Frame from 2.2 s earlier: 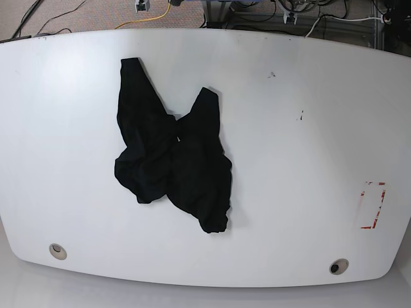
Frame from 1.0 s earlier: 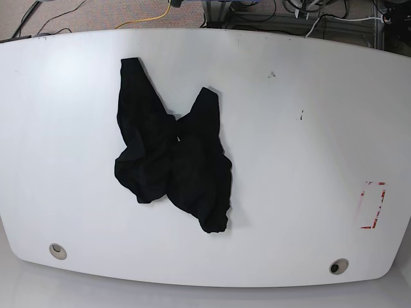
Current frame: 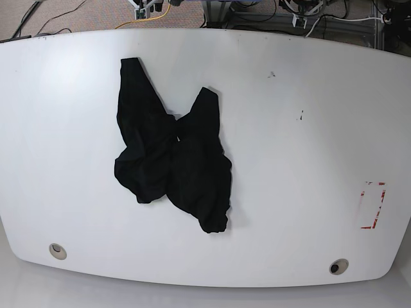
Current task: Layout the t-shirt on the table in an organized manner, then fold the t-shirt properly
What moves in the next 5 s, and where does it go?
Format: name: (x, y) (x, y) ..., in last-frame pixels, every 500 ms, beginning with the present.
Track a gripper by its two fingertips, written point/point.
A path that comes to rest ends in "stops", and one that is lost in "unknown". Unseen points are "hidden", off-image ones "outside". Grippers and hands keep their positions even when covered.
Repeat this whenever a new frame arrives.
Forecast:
robot's left gripper: (299, 12)/(287, 10) (303, 9)/(290, 6) (302, 4)/(289, 1) outside outside (339, 23)/(311, 19) (337, 55)/(306, 50) (332, 82)/(300, 76) (319, 101)/(287, 91) (320, 107)/(288, 96) (319, 107)/(287, 96)
robot's right gripper: (156, 8)/(151, 8) outside outside outside outside (123, 11)/(113, 11) (130, 50)/(110, 51) (148, 91)/(127, 92) (154, 118)/(134, 121) (156, 115)/(137, 119) (160, 105)/(142, 110)

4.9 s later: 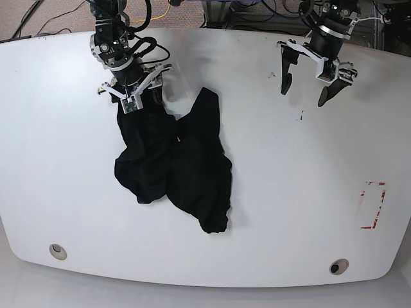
black t-shirt: (173, 154) (173, 154) (173, 155) (173, 156) (173, 157) (173, 157) (180, 158) (203, 159) (203, 170) (206, 206) (197, 255)
robot's left gripper: (319, 106)/(287, 96) (307, 112)/(276, 101) (265, 121)/(234, 106) (234, 119)/(205, 105) (217, 119)/(192, 103) (213, 126)/(193, 113) (216, 122)/(215, 122) (267, 145)/(266, 144) (290, 195)/(288, 194) (305, 260)/(303, 259) outside
robot's right gripper: (159, 104)/(141, 109) (158, 109)/(143, 113) (151, 114)/(149, 114) (151, 120)/(149, 120) (152, 118)/(151, 119) (153, 118)/(151, 118) (153, 122)/(151, 123) (151, 139)/(150, 139) (133, 170)/(132, 170) (112, 212)/(111, 212) (69, 274)/(67, 275)

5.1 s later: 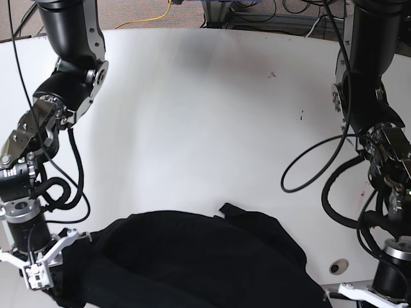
black t-shirt: (195, 266) (197, 236) (199, 205) (202, 175) (207, 151) (212, 127) (213, 119) stops
robot's left gripper: outside outside outside (338, 209)/(336, 208) (346, 138)/(344, 137) (363, 100)/(362, 99) (365, 91)/(363, 90) (376, 98)/(352, 86) (388, 104)/(364, 94) (392, 122)/(367, 112) (392, 126)/(367, 116)
robot's right gripper: (61, 288)/(59, 289) outside (70, 237)/(68, 238) (94, 154)/(92, 155) (113, 103)/(112, 103) (121, 78)/(120, 78) (126, 69)/(119, 71) (129, 75)/(106, 77) (118, 115)/(94, 116) (158, 170)/(135, 173) (192, 193)/(171, 199)

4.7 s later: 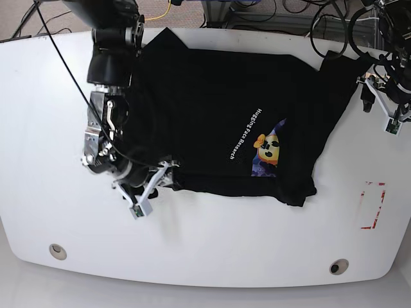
black t-shirt: (213, 117) (213, 117) (213, 117) (213, 116) (196, 118) (170, 122) (166, 123) stops
robot's left gripper: (391, 125)/(367, 114) (391, 125)/(367, 115) (386, 122)/(361, 113) (385, 123)/(361, 113) (363, 125)/(339, 112) (305, 123)/(283, 106) (250, 116)/(230, 97) (250, 120)/(229, 104) (256, 114)/(236, 98) (259, 115)/(238, 99) (259, 116)/(238, 100)
robot's right gripper: (175, 184)/(153, 189) (196, 190)/(176, 196) (202, 185)/(183, 190) (201, 180)/(196, 181) (162, 180)/(161, 180) (113, 167)/(112, 167) (114, 175)/(103, 175) (138, 186)/(108, 190) (180, 207)/(151, 214) (193, 221)/(166, 221) (196, 214)/(176, 213)

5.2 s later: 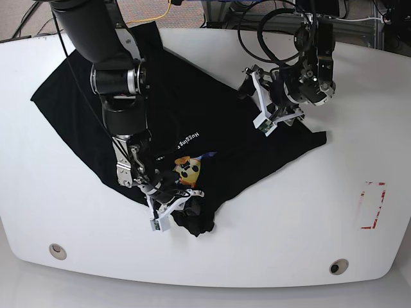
black t-shirt: (166, 123) (166, 125) (163, 131) (161, 154) (161, 186) (172, 196) (172, 196) (170, 196) (168, 197) (164, 198) (162, 197)
robot's left gripper: (259, 116)/(238, 100) (244, 111)/(225, 94) (238, 109)/(219, 90) (234, 106)/(217, 86) (235, 108)/(218, 88) (213, 109)/(198, 89) (203, 118)/(188, 99) (195, 123)/(184, 111) (188, 124)/(188, 124) (228, 135)/(228, 135) (233, 135)/(232, 135)
robot's right gripper: (195, 216)/(191, 216) (194, 226)/(193, 226) (190, 244)/(189, 244) (189, 271)/(187, 272) outside outside outside outside outside outside outside

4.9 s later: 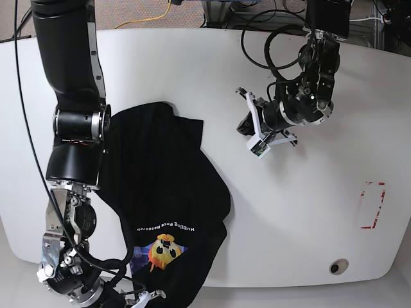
black t-shirt: (162, 197) (162, 196) (162, 195) (162, 195) (162, 195) (163, 194) (163, 193) (175, 183) (196, 178) (216, 230) (225, 296)
robot's left gripper: (241, 134)/(241, 134) (231, 144)/(209, 135) (220, 138)/(198, 136) (214, 145)/(193, 144) (192, 140)/(172, 140) (186, 136)/(176, 136) (184, 137)/(184, 137) (235, 149)/(234, 149) (285, 179)/(284, 179) (316, 249)/(315, 249) (336, 298)/(335, 298)

